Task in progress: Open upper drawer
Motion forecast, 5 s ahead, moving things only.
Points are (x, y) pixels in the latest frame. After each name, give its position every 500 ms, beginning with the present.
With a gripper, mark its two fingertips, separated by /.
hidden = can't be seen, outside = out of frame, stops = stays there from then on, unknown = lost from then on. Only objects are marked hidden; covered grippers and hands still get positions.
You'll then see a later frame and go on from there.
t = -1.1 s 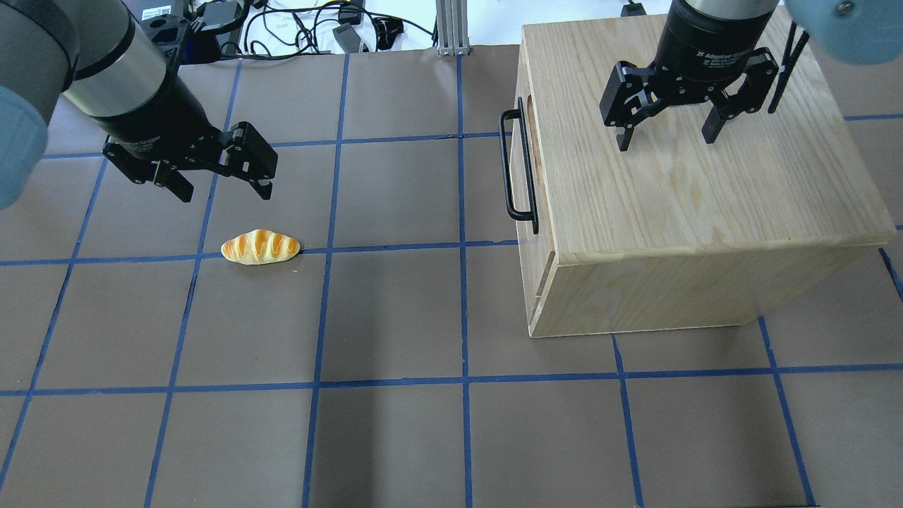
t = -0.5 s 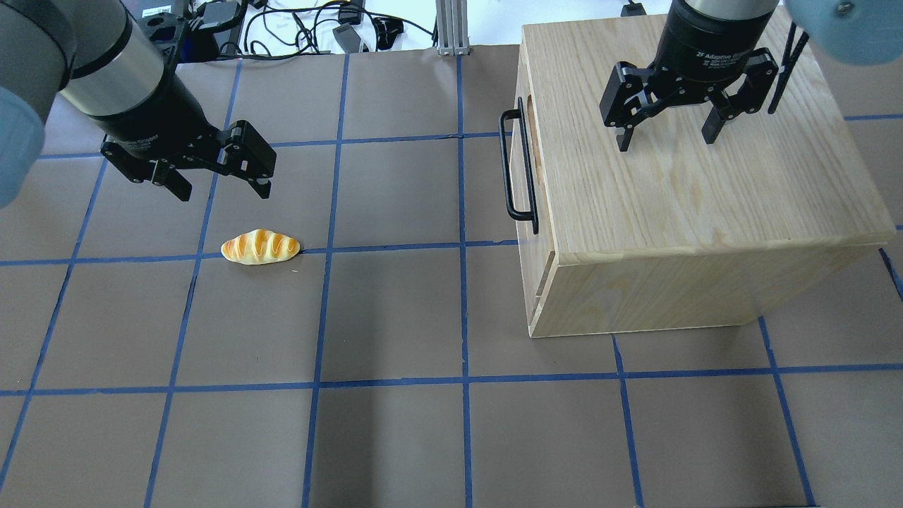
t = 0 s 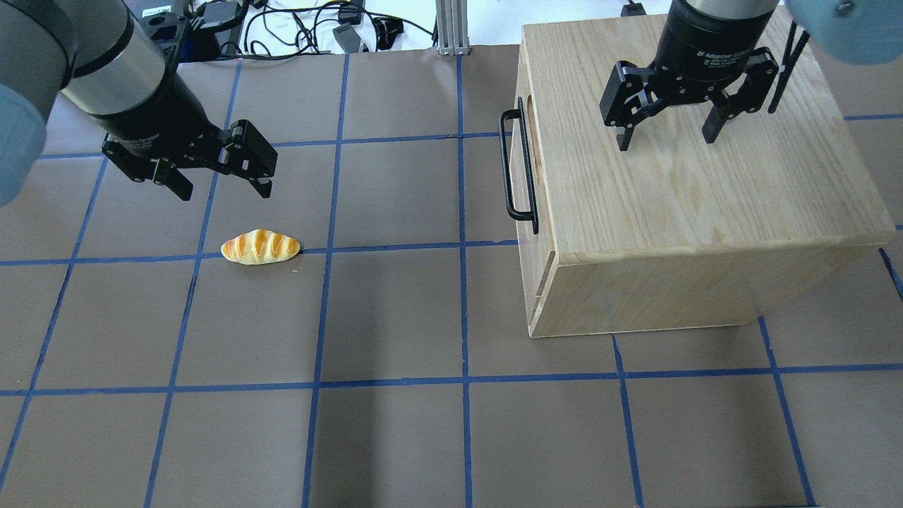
wooden drawer with black handle: (626, 168) (626, 168) (626, 168) (626, 168) (619, 168) (605, 169) (592, 169) (538, 172) (478, 175) (459, 176) (457, 176)
left gripper: (186, 198)/(267, 195) (272, 194)/(347, 187) (358, 190)/(428, 180) (421, 184)/(487, 169) (441, 181)/(506, 164) (428, 180)/(492, 164) (414, 178)/(477, 165) (362, 188)/(426, 178) (305, 200)/(368, 192) (257, 204)/(329, 197) (213, 198)/(294, 193)

